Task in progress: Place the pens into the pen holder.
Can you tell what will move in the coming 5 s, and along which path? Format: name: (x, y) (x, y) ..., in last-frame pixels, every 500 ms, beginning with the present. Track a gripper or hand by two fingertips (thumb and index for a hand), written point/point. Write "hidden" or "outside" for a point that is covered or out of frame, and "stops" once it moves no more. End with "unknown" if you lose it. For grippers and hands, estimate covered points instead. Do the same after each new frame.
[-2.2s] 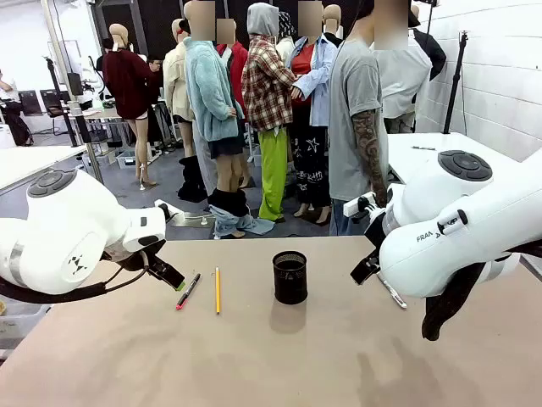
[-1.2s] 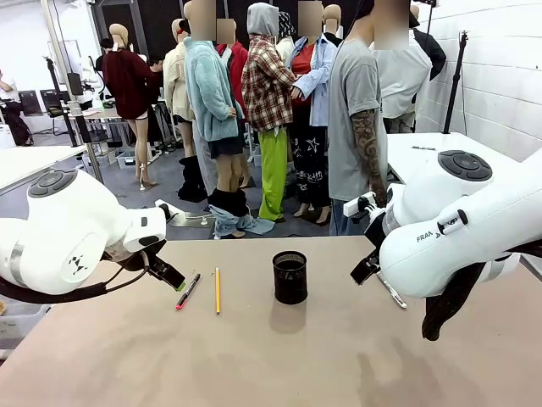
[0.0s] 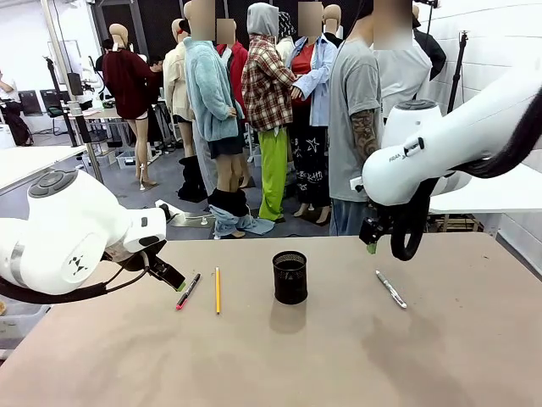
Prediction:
silver-white pen: (391, 289) (391, 289) (391, 289) (391, 289) (391, 289) (391, 289) (394, 276) (368, 245) (318, 226) (280, 224) (273, 233)
hand on the left: outside outside outside outside outside (422, 131)/(424, 138) outside outside outside (436, 159)/(442, 161) (433, 158)/(438, 161)
robot's right gripper: (399, 239)/(371, 251) (400, 259)/(372, 270) (402, 267)/(374, 277) (403, 271)/(375, 281) (398, 278)/(376, 286) (388, 283)/(380, 285) (389, 279)/(385, 281) (361, 234)/(360, 236) (306, 218)/(306, 221) (269, 216)/(270, 219) (264, 226)/(264, 227)

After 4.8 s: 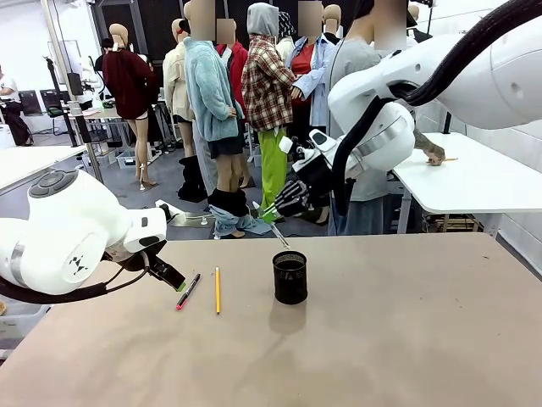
silver-white pen: (272, 226) (274, 243) (282, 268) (284, 274) stops
hand on the left: (435, 161)/(440, 164) (430, 154)/(434, 158) outside outside outside (416, 116)/(423, 124) outside outside outside outside outside
robot's left gripper: (181, 287)/(156, 271) (181, 287)/(156, 271) (181, 287)/(156, 271) (181, 287)/(156, 271) (182, 287)/(156, 271) (182, 287)/(156, 270) (185, 280)/(160, 266) (194, 270)/(166, 261) (195, 278)/(168, 271) (196, 290)/(169, 284) (193, 290)/(174, 286)
robot's right gripper: (264, 218)/(264, 220) (266, 238)/(266, 240) (273, 242)/(274, 246) (298, 223)/(299, 234) (359, 200)/(350, 213) (414, 211)/(391, 219) (432, 218)/(405, 223) stops

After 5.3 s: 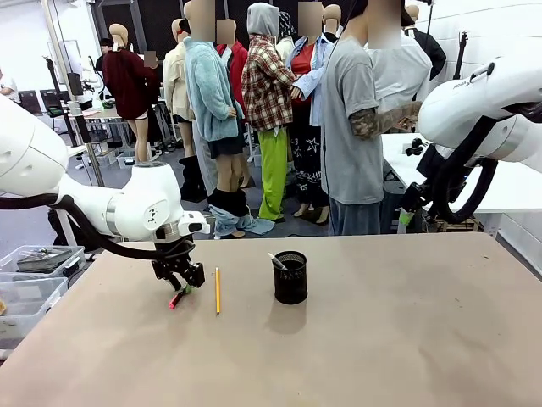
black and red marker: (182, 291) (176, 289) (172, 291) (171, 298) (174, 300) (185, 288) (200, 277) (221, 270) (226, 267) (217, 255) (153, 244)
yellow pencil: hidden hidden hidden hidden (380, 116) (327, 122) (283, 129) (275, 141) (267, 156) (262, 174) (263, 182)
black pen: hidden hidden hidden hidden hidden hidden (283, 133) (274, 145) (266, 163) (259, 182) (258, 189)
hand on the left: outside outside outside (418, 109)/(424, 117) (382, 113)/(387, 121) (329, 117)/(334, 124) (284, 122)/(290, 128) (275, 131)/(282, 141) (267, 145)/(281, 160) (264, 163)/(283, 185) (266, 173)/(285, 194)
hand on the right: (408, 123)/(412, 129) (410, 122)/(414, 128) (409, 123)/(413, 128) (402, 124)/(405, 130) (381, 124)/(379, 133) (355, 156)/(359, 170) (337, 187)/(345, 203) (352, 212)/(357, 221) (363, 236)/(370, 246) (342, 235)/(348, 245) (331, 235)/(335, 244)
robot's left gripper: (190, 294)/(178, 291) (181, 299)/(181, 299) (176, 296)/(171, 293) (178, 299)/(167, 294) (176, 300)/(173, 299) (183, 292)/(180, 291) (205, 279)/(204, 277) (222, 274)/(222, 272) (227, 268)/(227, 266) (234, 259)/(234, 257) (158, 250)/(159, 247)

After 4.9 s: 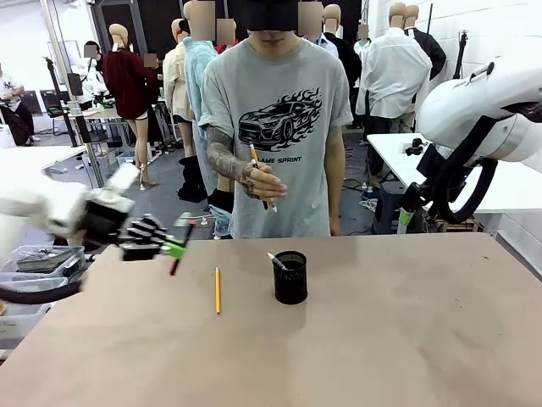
black and red marker: (182, 248) (96, 220) (109, 215) (158, 214) (202, 208) (225, 210) (242, 208) (261, 214) (273, 214) (281, 219) (287, 230)
yellow pencil: (263, 177) (274, 211) (290, 245) (288, 265) (285, 269) stops
black pen: (260, 185) (270, 218) (289, 247) (288, 270) (285, 277) stops
hand on the left: (267, 168)/(286, 187) (279, 207)/(298, 227) (300, 241)/(311, 264) (307, 252)/(306, 270) (293, 213)/(288, 232) (261, 188)/(254, 207) (243, 220)/(238, 235) (230, 236)/(225, 247) outside outside outside
hand on the right: (331, 235)/(335, 244) (340, 234)/(343, 244) (352, 233)/(356, 243) (355, 234)/(360, 244) (354, 235)/(358, 245) (347, 236)/(351, 246) (337, 236)/(342, 247) (329, 237)/(333, 248) stops
robot's left gripper: (179, 253)/(181, 249) (88, 220)/(90, 216) (110, 223)/(112, 219) (164, 220)/(166, 217) (207, 210)/(208, 208) (233, 216)/(232, 215) (241, 213)/(241, 211) (264, 216)/(264, 215) (276, 215)/(276, 214) (284, 224)/(284, 223) (290, 233)/(290, 232)

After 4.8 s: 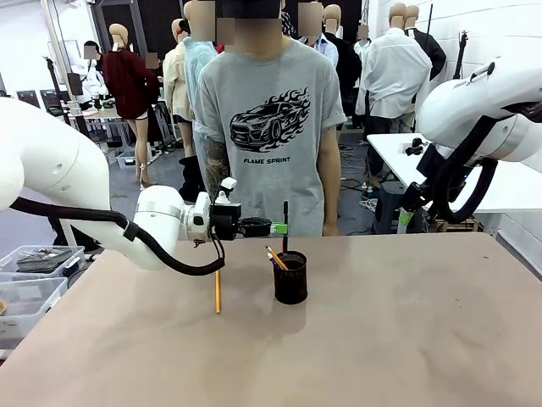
black and red marker: (285, 227) (290, 234) (293, 276) stops
hand on the right: (324, 237)/(327, 248) (331, 237)/(335, 248) (340, 237)/(345, 248) stops
robot's left gripper: (288, 230)/(288, 229) (292, 237)/(292, 236) (292, 240)/(294, 235) (281, 231)/(285, 222) (238, 223)/(242, 205) (215, 230)/(208, 213) (212, 239)/(195, 227) (215, 250)/(190, 249) (219, 261)/(191, 262) (220, 276)/(190, 275) (226, 288)/(196, 285)

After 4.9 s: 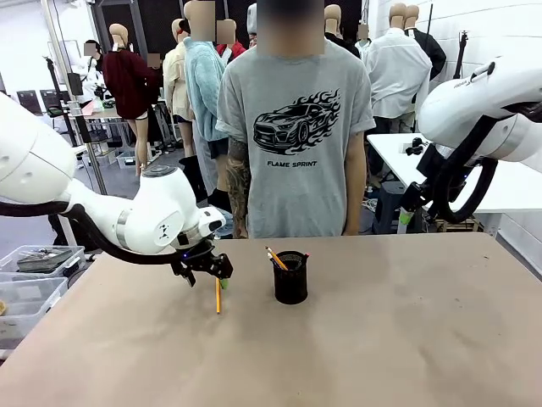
yellow pencil: (218, 291) (218, 291) (218, 291) (213, 291) (220, 279) (241, 250) (238, 225) (246, 214) (266, 198) (289, 199) (292, 207)
robot's left gripper: (224, 285)/(195, 283) (229, 290)/(199, 287) (222, 290)/(203, 287) (214, 291)/(209, 290) (213, 287)/(210, 287) (234, 252)/(231, 251) (238, 223)/(237, 222) (247, 218)/(247, 217) (267, 203)/(267, 202) (291, 203)/(290, 202) (293, 208)/(293, 207)

